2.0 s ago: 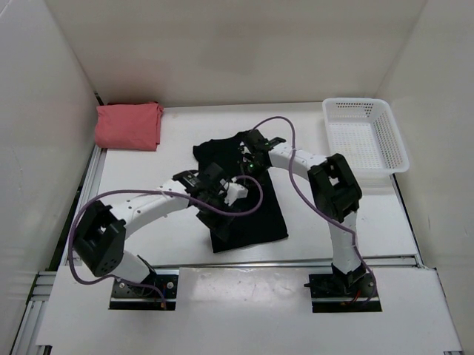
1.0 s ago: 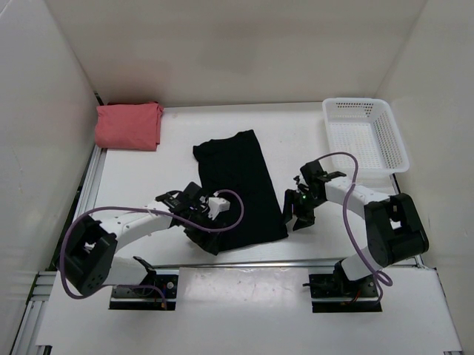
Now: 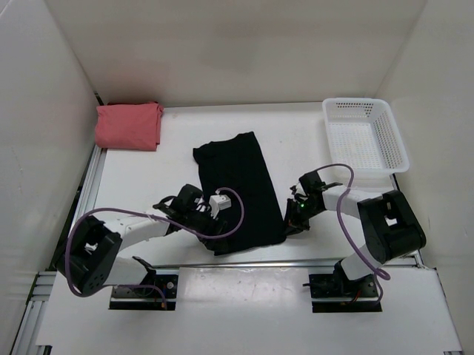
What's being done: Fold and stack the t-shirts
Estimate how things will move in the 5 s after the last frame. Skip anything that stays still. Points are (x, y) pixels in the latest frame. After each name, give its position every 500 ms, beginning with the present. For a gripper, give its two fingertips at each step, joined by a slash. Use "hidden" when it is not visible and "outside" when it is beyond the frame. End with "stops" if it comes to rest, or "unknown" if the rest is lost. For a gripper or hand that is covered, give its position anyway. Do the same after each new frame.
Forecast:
black t-shirt: (238, 194) (236, 200) (234, 188) (226, 171) (223, 162) (221, 155) stops
robot's left gripper: (220, 239)/(228, 250) (220, 253)/(220, 253) (213, 224)/(213, 224) (189, 171)/(189, 171) (189, 145)/(189, 145) (183, 143)/(196, 139) (198, 125)/(205, 126) (224, 161)/(228, 161) (219, 137)/(230, 140) (198, 119)/(216, 122) (188, 157)/(205, 156)
robot's right gripper: (279, 235)/(279, 235) (279, 239)/(279, 239) (272, 207)/(272, 207) (248, 153)/(248, 153) (249, 136)/(249, 136) (247, 130)/(254, 137) (250, 139)/(250, 139) (246, 168)/(246, 168) (246, 173)/(246, 173) (246, 170)/(248, 173) (245, 139)/(257, 145)

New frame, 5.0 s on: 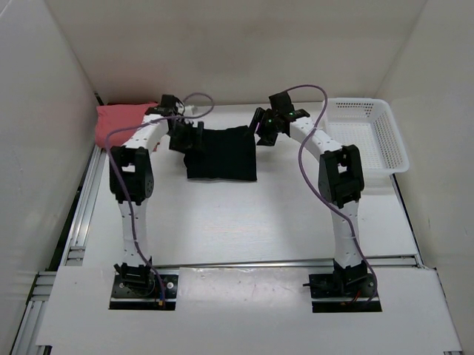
black t-shirt: (221, 154) (221, 154) (227, 156) (193, 134) (159, 119) (132, 114) (124, 119) (121, 122) stops
robot's left gripper: (187, 153)/(205, 152) (191, 162)/(207, 160) (206, 167)/(207, 167) (169, 131)/(170, 131) (146, 114)/(147, 114) (106, 104)/(107, 104) (87, 125)/(105, 120) (101, 110)/(124, 106) (120, 178)/(146, 176) (110, 222)/(139, 218) (112, 236)/(140, 232)
robot's right gripper: (245, 137)/(257, 144) (250, 151)/(262, 157) (249, 152)/(259, 159) (252, 156)/(263, 162) (256, 159)/(268, 165) (257, 162)/(269, 167) (256, 158)/(268, 163) (254, 164)/(268, 168) (282, 185)/(307, 188) (300, 215)/(324, 224) (302, 218)/(325, 229)

